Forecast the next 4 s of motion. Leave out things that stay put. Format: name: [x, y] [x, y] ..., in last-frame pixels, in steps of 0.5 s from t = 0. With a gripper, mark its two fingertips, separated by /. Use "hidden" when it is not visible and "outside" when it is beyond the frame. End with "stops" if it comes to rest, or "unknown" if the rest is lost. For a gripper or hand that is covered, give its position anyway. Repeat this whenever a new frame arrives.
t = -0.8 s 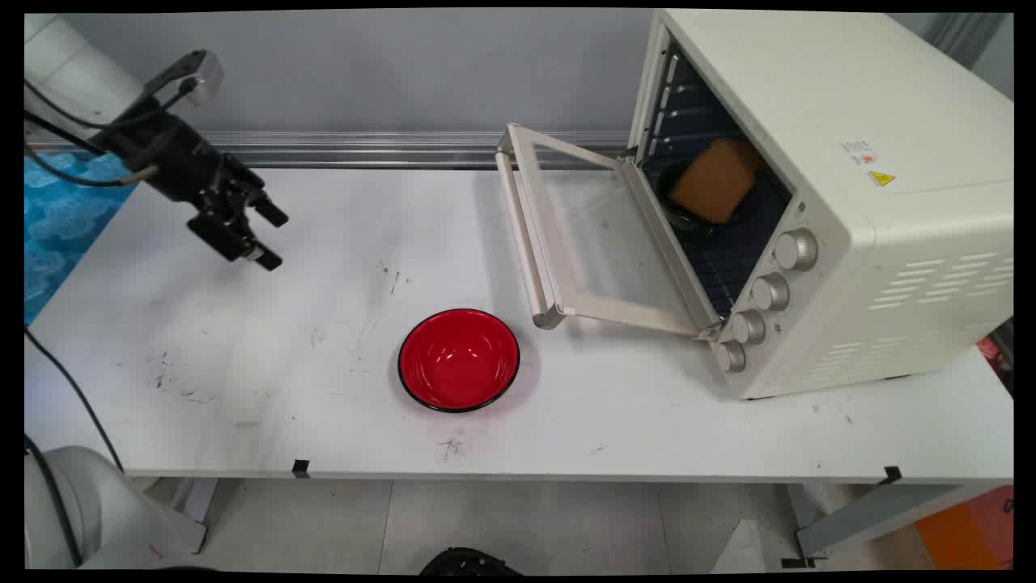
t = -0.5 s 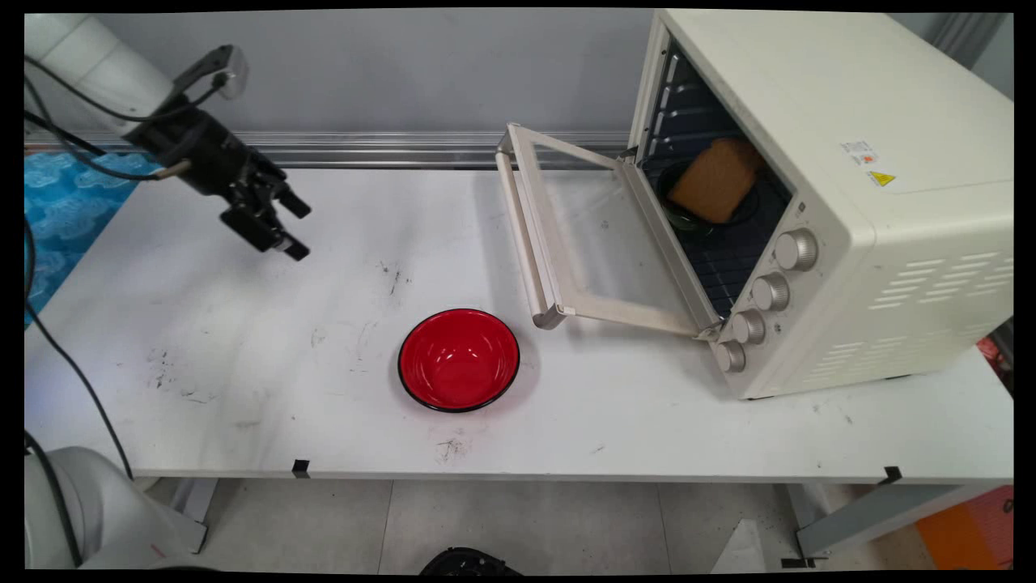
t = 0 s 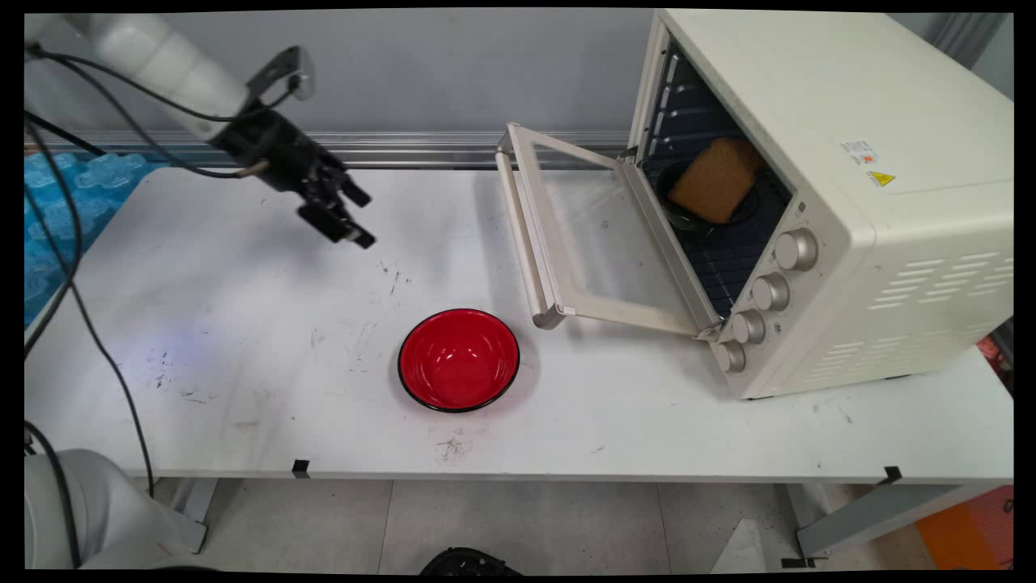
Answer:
oven door with glass window: [602, 232] [602, 232] [602, 232] [602, 232] [604, 229] [609, 219] [638, 205] [672, 191] [701, 178]
robot gripper: [371, 243]/[367, 202] [438, 237]/[433, 205] [477, 234]/[470, 214] [512, 234]/[503, 223] [529, 236]/[521, 225] [543, 218]/[535, 208] [564, 187]/[556, 176] [587, 153]/[579, 142] [607, 123]/[599, 112]

